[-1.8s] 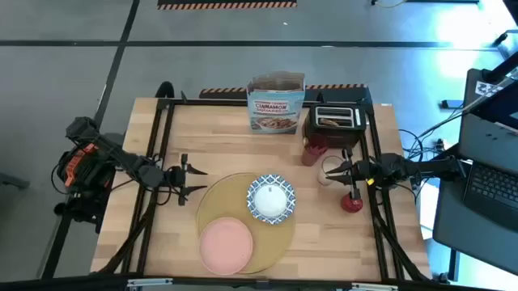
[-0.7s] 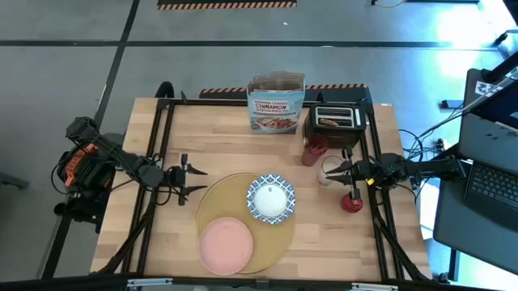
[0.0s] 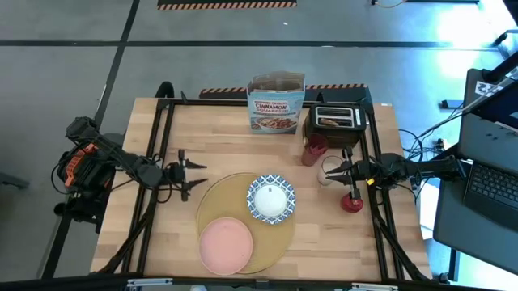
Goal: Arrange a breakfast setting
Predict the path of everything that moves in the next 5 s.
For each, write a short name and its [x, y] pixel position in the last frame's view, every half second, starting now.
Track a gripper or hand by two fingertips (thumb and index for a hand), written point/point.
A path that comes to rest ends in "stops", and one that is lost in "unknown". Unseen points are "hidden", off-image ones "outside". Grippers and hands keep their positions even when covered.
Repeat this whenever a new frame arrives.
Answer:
operator's hand: outside outside outside outside outside outside [213, 284]/[209, 280] [212, 284]/[208, 279] [203, 284]/[199, 277] [187, 280]/[177, 276] [185, 272]/[166, 270]
robot's left gripper: [208, 168]/[209, 178] [205, 159]/[206, 170] [206, 165]/[205, 178] [190, 147]/[190, 160] [234, 132]/[235, 146] [247, 86]/[250, 97] [256, 102]/[258, 111] [256, 99]/[258, 108] [245, 101]/[248, 110] [234, 92]/[239, 101] [234, 88]/[241, 100]
robot's right gripper: [326, 176]/[326, 174] [327, 174]/[327, 172] [333, 147]/[334, 145] [348, 151]/[348, 149] [390, 156]/[391, 154] [359, 162]/[361, 160] [355, 162]/[357, 160] stops

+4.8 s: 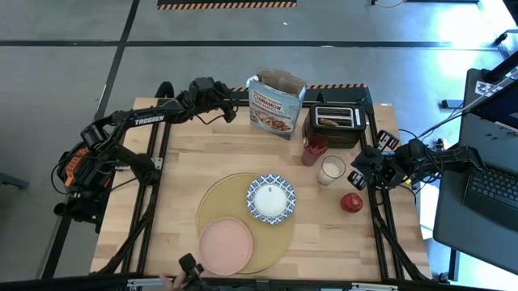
blue cinnamon cereal bag: [275, 103] [275, 103] [275, 103] [278, 105] [282, 108] [284, 109] [284, 109] [284, 110] [285, 110] [287, 111] [289, 114]
operator's hand: [183, 274]/[162, 275] [189, 268]/[172, 263] [194, 263]/[183, 251] [199, 266]/[190, 256] [205, 270]/[197, 261] [211, 274]/[204, 265] [220, 275]/[213, 266] [230, 276]/[223, 266] [237, 278]/[230, 267] [239, 278]/[233, 268] [240, 277]/[238, 268]
robot's left gripper: [234, 91]/[240, 100] [229, 82]/[241, 97] [232, 80]/[244, 94] [246, 89]/[255, 104] [246, 105]/[251, 121] [250, 101]/[252, 118] [256, 106]/[258, 122] [266, 110]/[265, 125] [267, 116]/[267, 132] [271, 123]/[270, 135] [273, 125]/[272, 134]

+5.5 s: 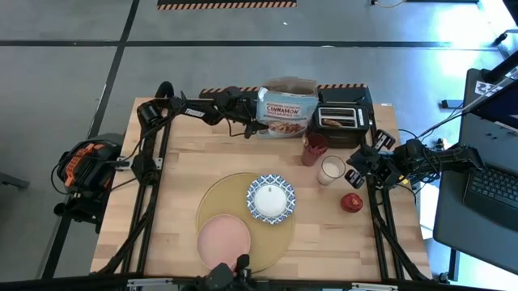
blue cinnamon cereal bag: [287, 108] [281, 110] [275, 111] [267, 118] [257, 128] [248, 138] [243, 148] [237, 157] [234, 162] stops
robot's left gripper: [269, 120]/[269, 128] [262, 121]/[262, 130] [251, 115]/[250, 124] [238, 118]/[237, 127] [227, 119]/[226, 129] [211, 132]/[209, 142] [210, 141]/[207, 151] [212, 143]/[209, 151] [216, 146]/[212, 152] [217, 149]/[213, 153] [221, 148]/[217, 151]

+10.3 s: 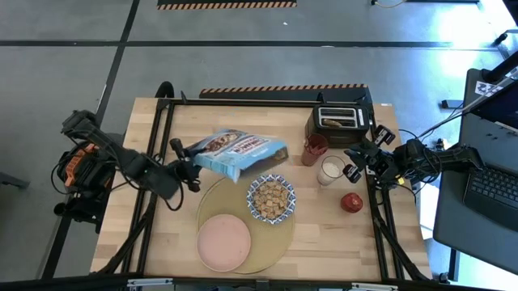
blue cinnamon cereal bag: [236, 154] [231, 137] [238, 111] [257, 101] [270, 90] [273, 98] [272, 102] [270, 103] [268, 102] stops
operator's hand: outside outside outside outside [209, 271]/[203, 264] [209, 270]/[204, 262] [209, 270]/[201, 261] [208, 272]/[197, 260] [207, 274]/[195, 263] [202, 275]/[190, 266] [197, 276]/[186, 270]
robot's left gripper: [207, 150]/[210, 158] [210, 132]/[214, 141] [220, 120]/[222, 128] [237, 111]/[238, 118] [254, 103]/[254, 109] [251, 106]/[251, 112] [251, 111]/[252, 117] [251, 117]/[253, 124] [248, 115]/[252, 125] [245, 114]/[250, 126] [236, 111]/[241, 124]

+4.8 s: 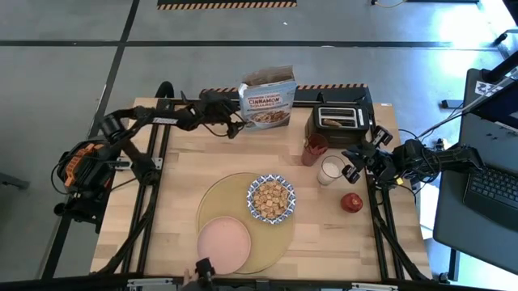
robot's left gripper: [242, 110]/[247, 123] [234, 117]/[236, 133] [220, 114]/[220, 135] stops
robot's right gripper: [344, 152]/[346, 150] [334, 149]/[335, 147] [304, 120]/[304, 118] [341, 96]/[342, 94] [333, 104]/[333, 102] [330, 116]/[330, 109] [332, 117]/[332, 111] [329, 121]/[329, 116] [328, 118]/[328, 114] [330, 123]/[330, 119] [330, 124]/[330, 120]

